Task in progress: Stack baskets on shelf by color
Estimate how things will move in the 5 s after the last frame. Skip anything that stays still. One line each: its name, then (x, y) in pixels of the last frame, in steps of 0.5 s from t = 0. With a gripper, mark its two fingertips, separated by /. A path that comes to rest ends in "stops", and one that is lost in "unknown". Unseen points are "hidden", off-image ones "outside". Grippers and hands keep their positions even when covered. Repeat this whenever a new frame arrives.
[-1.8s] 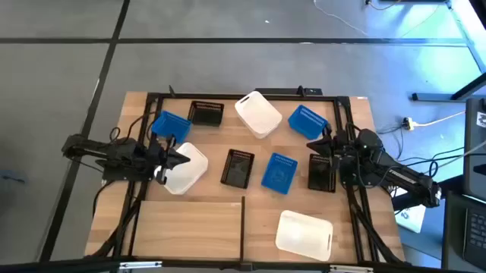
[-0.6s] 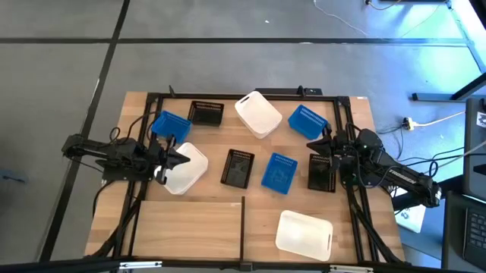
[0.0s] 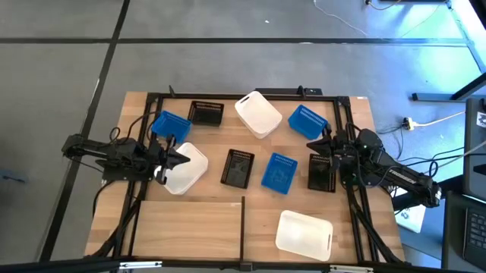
robot's right gripper: (307, 145)/(307, 144) (312, 141)/(312, 141) (314, 121)/(314, 121) (312, 126)/(312, 126) (304, 137)/(304, 137) (298, 136)/(299, 135) (299, 132)/(302, 130) stops

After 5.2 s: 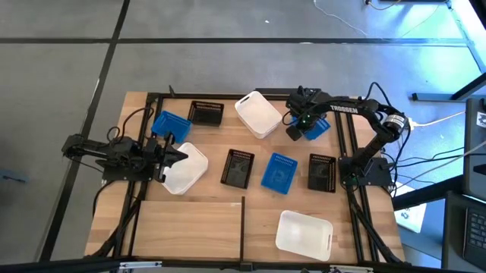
blue perforated basket: (310, 123) (304, 108) (296, 97) (286, 91) (280, 90) (276, 89) (268, 91) (263, 93) stops
robot's left gripper: (187, 156)/(187, 156) (184, 149)/(184, 149) (182, 136)/(182, 136) (188, 124)/(188, 124) (189, 113)/(191, 116) (204, 109)/(206, 113) (224, 108)/(224, 111) (241, 106)/(241, 109) stops
robot's right gripper: (303, 131)/(303, 131) (299, 116)/(299, 116) (293, 107)/(293, 107) (288, 106)/(288, 106) (285, 105)/(285, 105) (284, 101)/(284, 101) (278, 99)/(278, 99) (275, 100)/(275, 100) stops

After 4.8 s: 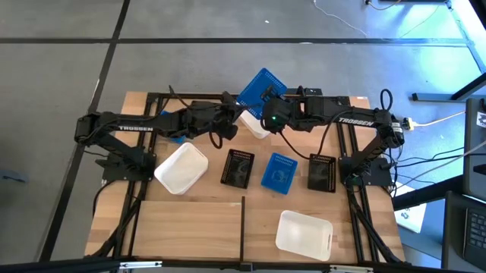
blue perforated basket: (262, 93) (261, 95) (261, 95) (260, 96) (258, 97) (254, 99) (248, 99) (220, 106) (204, 142) (185, 185) (168, 214)
robot's left gripper: (244, 106)/(243, 109) (245, 106)/(244, 109) (244, 105)/(243, 108) (244, 105)/(243, 108) (242, 106)/(242, 106) (241, 110)/(241, 110) (237, 115)/(237, 115) (214, 126)/(214, 126) (193, 158)/(193, 158) (168, 201)/(168, 201) (156, 229)/(156, 229)
robot's right gripper: (274, 101)/(274, 100) (274, 101)/(274, 101) (273, 102)/(273, 102) (271, 103)/(271, 103) (271, 103)/(271, 103) (268, 105)/(266, 102) (265, 107)/(263, 103) (271, 102)/(271, 98) (273, 94)/(273, 89) (260, 124)/(260, 119) (262, 144)/(260, 139)

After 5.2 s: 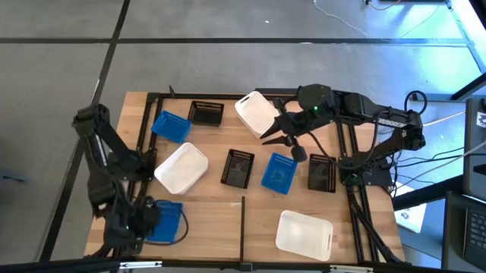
blue perforated basket: (162, 221) (156, 220) (153, 222) stops
robot's left gripper: (153, 237)/(153, 237) (147, 243)/(147, 243) (146, 242)/(146, 245) (154, 236)/(154, 240) (175, 191)/(175, 194) (184, 156)/(185, 158) (186, 149)/(187, 151) stops
robot's right gripper: (262, 144)/(260, 139) (262, 145)/(260, 139) (262, 145)/(260, 139) (262, 143)/(260, 138) (269, 134)/(270, 130) (259, 141)/(261, 138) (252, 145)/(254, 143) (243, 149)/(245, 147) (242, 152)/(244, 149) stops

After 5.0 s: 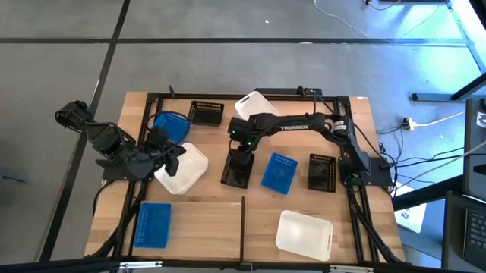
black perforated basket: (238, 168) (232, 164) (230, 155) (221, 138) (217, 135) (213, 136) (213, 137) (212, 138) (212, 139) (211, 140) (209, 143)
robot's left gripper: (186, 149)/(187, 151) (186, 150)/(187, 151) (188, 151)/(190, 154) (196, 144)/(197, 147) (198, 135)/(200, 137) (200, 134)/(202, 137) (201, 133)/(203, 136) (201, 136)/(203, 139) (201, 130)/(203, 132) (202, 128)/(203, 130) (203, 133)/(203, 133)
robot's right gripper: (242, 155)/(243, 152) (241, 151)/(241, 151) (239, 137)/(239, 137) (233, 122)/(233, 122) (228, 123)/(228, 123) (224, 123)/(224, 123) (222, 125)/(222, 125) (222, 124)/(222, 124) (222, 124)/(222, 124) (222, 124)/(222, 124) (219, 131)/(221, 129)

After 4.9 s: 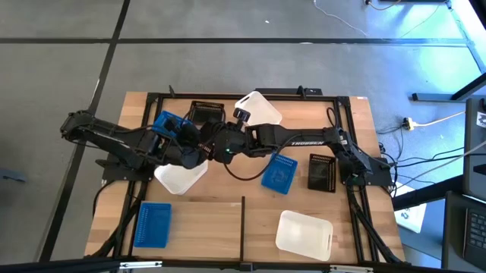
black perforated basket: (210, 140) (201, 153) (192, 171) (187, 202) (190, 218) (192, 225) (193, 229) (194, 229) (194, 229) (194, 228) (192, 225)
robot's left gripper: (203, 132)/(203, 132) (197, 138)/(197, 138) (184, 166)/(184, 166) (179, 201)/(179, 201) (181, 216)/(181, 216) (182, 220)/(183, 220) (182, 220)/(184, 221) (194, 209)/(196, 209) (194, 214)/(195, 216) (194, 208)/(196, 209) (188, 208)/(190, 209)
robot's right gripper: (220, 131)/(221, 129) (219, 135)/(221, 130) (226, 128)/(228, 123) stops

